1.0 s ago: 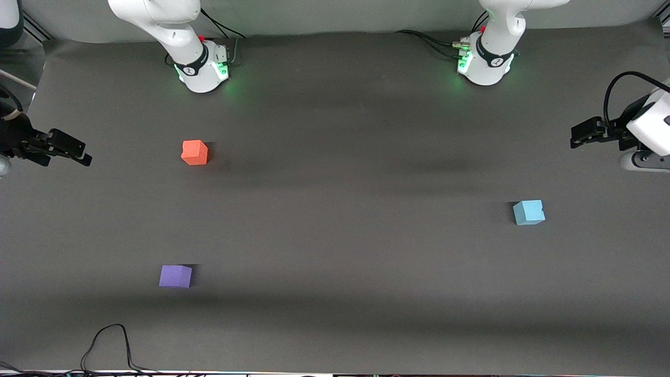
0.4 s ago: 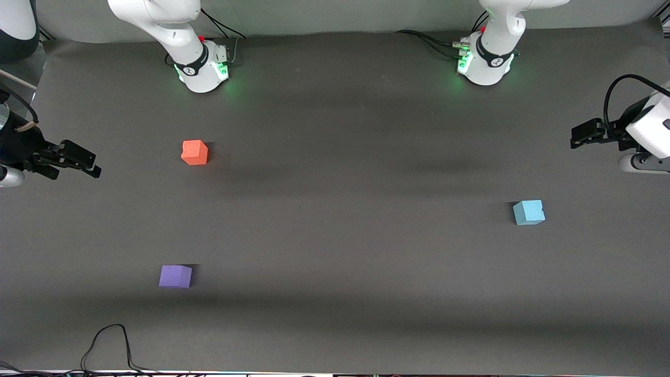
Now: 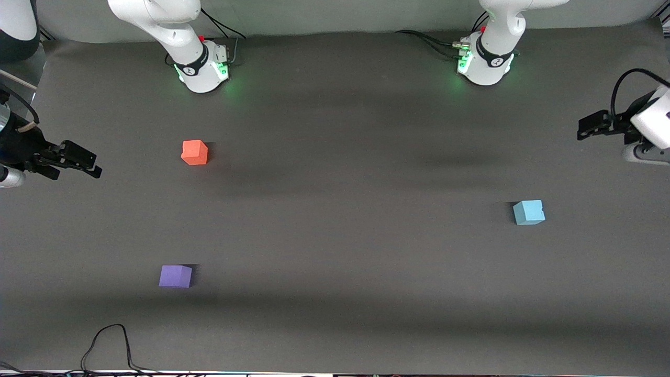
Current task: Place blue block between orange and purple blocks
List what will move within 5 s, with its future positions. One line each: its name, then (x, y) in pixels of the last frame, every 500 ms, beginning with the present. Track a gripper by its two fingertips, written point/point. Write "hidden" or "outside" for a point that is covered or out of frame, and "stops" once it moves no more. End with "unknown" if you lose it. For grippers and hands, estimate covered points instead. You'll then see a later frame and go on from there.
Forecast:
light blue block: (529, 213) (529, 213) (529, 213) (530, 214) (531, 215) (532, 216) hidden hidden (344, 183) (331, 188) (329, 188)
robot's left gripper: (581, 136)/(624, 140) (572, 151)/(612, 154) (538, 184)/(571, 187) (520, 206)/(550, 209) (515, 210)/(540, 212) (527, 215)/(545, 216) (508, 197)/(528, 197) (374, 177)/(392, 174) (325, 184)/(340, 182) (317, 190)/(338, 187) (350, 194)/(382, 188)

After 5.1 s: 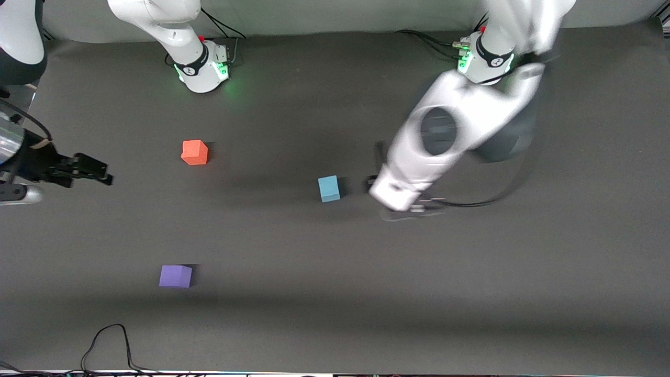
light blue block: (329, 188) (329, 188) (329, 188) (329, 188) (317, 191) (297, 195) (215, 211) (183, 215) stops
robot's left gripper: (374, 190)/(409, 185) (498, 161)/(538, 158) (561, 143)/(603, 143) (562, 137)/(604, 138) (569, 142)/(612, 142) (573, 142)/(618, 141) (568, 142)/(613, 142) (565, 143)/(609, 143) stops
robot's right gripper: (74, 183)/(111, 181) (195, 177)/(231, 169) (296, 181)/(327, 175) (313, 190)/(340, 186) (317, 191)/(340, 187) (307, 198)/(323, 197) (196, 210)/(213, 211) (173, 214)/(189, 214) (176, 216)/(191, 216) (171, 215)/(195, 216) (145, 213)/(174, 213)

